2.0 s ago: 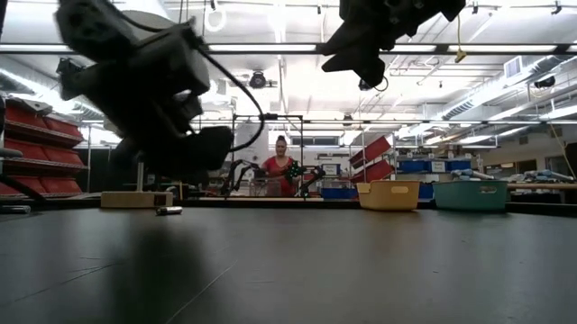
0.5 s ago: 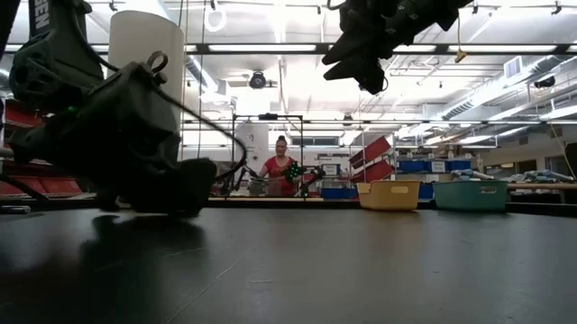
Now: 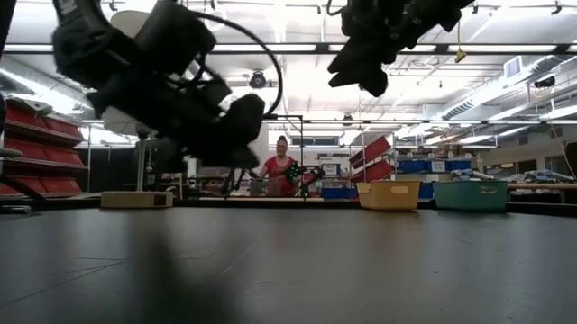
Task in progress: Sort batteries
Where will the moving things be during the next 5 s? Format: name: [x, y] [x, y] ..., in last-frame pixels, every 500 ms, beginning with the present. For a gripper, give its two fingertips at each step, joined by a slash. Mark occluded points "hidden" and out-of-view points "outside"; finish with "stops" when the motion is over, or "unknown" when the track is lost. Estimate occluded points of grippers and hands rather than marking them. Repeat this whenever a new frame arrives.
black and silver battery: hidden hidden hidden [372, 80] hidden hidden hidden hidden hidden [356, 87] [366, 102]
left gripper: [250, 167]/[258, 166] [314, 133]/[318, 125] [343, 109]/[346, 100] [373, 86]/[373, 76] [372, 86]/[372, 76] [371, 72]/[370, 62] [371, 74]/[370, 65] [371, 75]/[370, 65] [372, 78]/[371, 61] [373, 89]/[370, 60] [367, 117]/[368, 90]
right gripper: [327, 69]/[329, 84] [359, 86]/[362, 95] [370, 81]/[373, 92] [381, 77]/[384, 88] [343, 84]/[348, 88] [340, 72]/[346, 79] [340, 73]/[342, 77] [340, 76]/[342, 79] [343, 79]/[345, 83] [356, 80]/[358, 86] [366, 98]/[369, 102]

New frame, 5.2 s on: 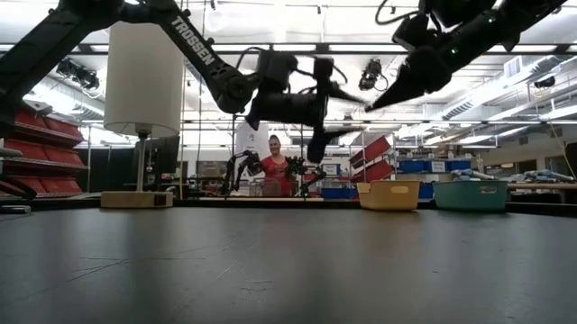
black and silver battery: [371, 108] [376, 118] [386, 129] [397, 140] [398, 135] [398, 131] [400, 133] [403, 136] [405, 138] [412, 139] [432, 148]
left gripper: [364, 129]/[367, 103] [340, 166]/[353, 148] [308, 169]/[324, 158] [277, 172]/[294, 167] [272, 163]/[287, 156] [283, 150]/[293, 147] [286, 148]/[296, 147] [288, 148]/[299, 146] [288, 149]/[302, 145] [290, 141]/[304, 136] [300, 125]/[314, 119]
right gripper: [371, 105]/[373, 109] [377, 113]/[380, 118] [387, 124]/[390, 128] [397, 134]/[400, 139] [399, 130]/[402, 135] [399, 126]/[403, 131] [400, 128]/[404, 133] [403, 131]/[408, 135] [405, 132]/[409, 137] [412, 134]/[416, 138] [431, 144]/[435, 147]

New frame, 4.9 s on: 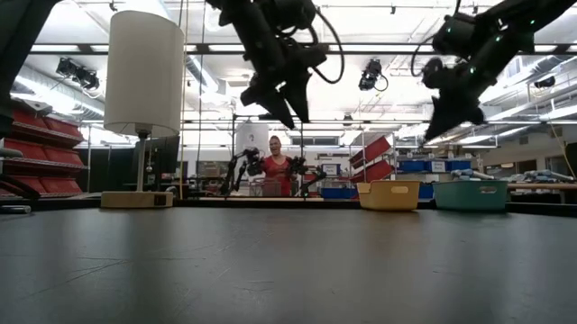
black and silver battery: [425, 142] [452, 167] hidden hidden hidden hidden hidden hidden hidden hidden hidden
left gripper: [293, 129]/[307, 123] [310, 110]/[323, 103] [306, 92]/[317, 85] [296, 87]/[307, 79] [283, 85]/[296, 78] [235, 75]/[247, 73] [141, 88]/[149, 90] [103, 104]/[109, 107] [78, 126]/[87, 132] [40, 147]/[55, 155] [21, 166]/[39, 173]
right gripper: [424, 138]/[428, 141] [450, 163]/[455, 166] [463, 174]/[468, 174] [457, 167]/[462, 167] [419, 129]/[425, 132] [378, 76]/[382, 87] [350, 46]/[350, 61] [312, 34]/[311, 49] [304, 32]/[303, 46] [312, 31]/[312, 45] [311, 32]/[311, 46]

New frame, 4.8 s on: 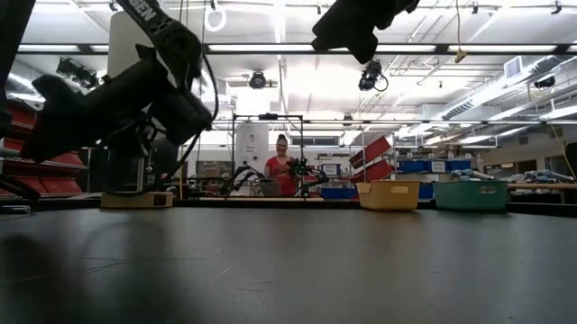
left gripper: [21, 155]/[38, 163] [22, 182]/[41, 187] [13, 195]/[36, 200] [7, 203]/[31, 207] [7, 203]/[29, 206] [16, 193]/[35, 196] [66, 140]/[78, 144] [95, 100]/[101, 103] [83, 86]/[89, 88] [60, 87]/[67, 89] [58, 99]/[65, 101]
right gripper: [312, 31]/[312, 45] [309, 33]/[310, 48] [306, 31]/[308, 46] [305, 28]/[308, 44] [307, 23]/[309, 40] [308, 21]/[309, 38] [305, 28]/[306, 44] [280, 42]/[281, 57] [231, 55]/[232, 70] [194, 49]/[196, 64] [191, 42]/[191, 54]

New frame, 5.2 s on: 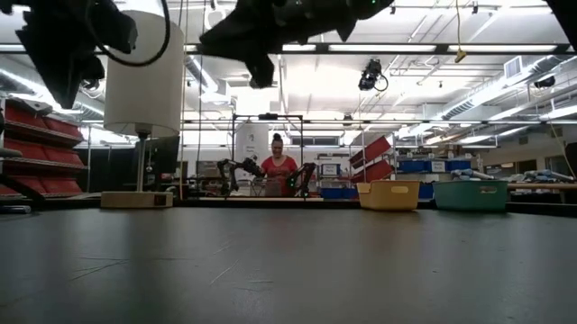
dark blue battery: [14, 210] [14, 210] [14, 210] [14, 210] [14, 210] [14, 210] [14, 210] [14, 210] [21, 209] [30, 209] hidden
left gripper: [63, 107]/[69, 109] [24, 143]/[32, 146] [7, 169]/[17, 175] [6, 181]/[19, 187] [17, 181]/[34, 187] [22, 186]/[40, 190] [19, 195]/[34, 199] [15, 204]/[28, 207] [21, 207]/[30, 209] [43, 175]/[51, 177] [62, 98]/[68, 100]
right gripper: [198, 39]/[197, 50] [199, 38]/[197, 50] [199, 26]/[199, 37] [213, 17]/[214, 27] [237, 9]/[238, 19] [252, 5]/[252, 14] outside outside outside outside outside

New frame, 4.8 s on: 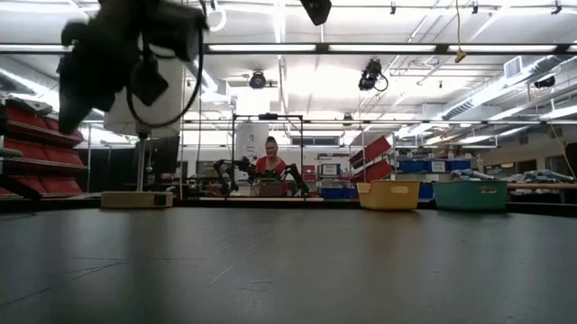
left gripper: [61, 131]/[68, 134] [62, 47]/[68, 50] outside outside outside outside outside outside outside outside outside
right gripper: outside [274, 2]/[272, 11] [248, 7]/[248, 17] [247, 5]/[247, 15] [255, 1]/[257, 9] [261, 5]/[264, 12] outside outside outside outside outside

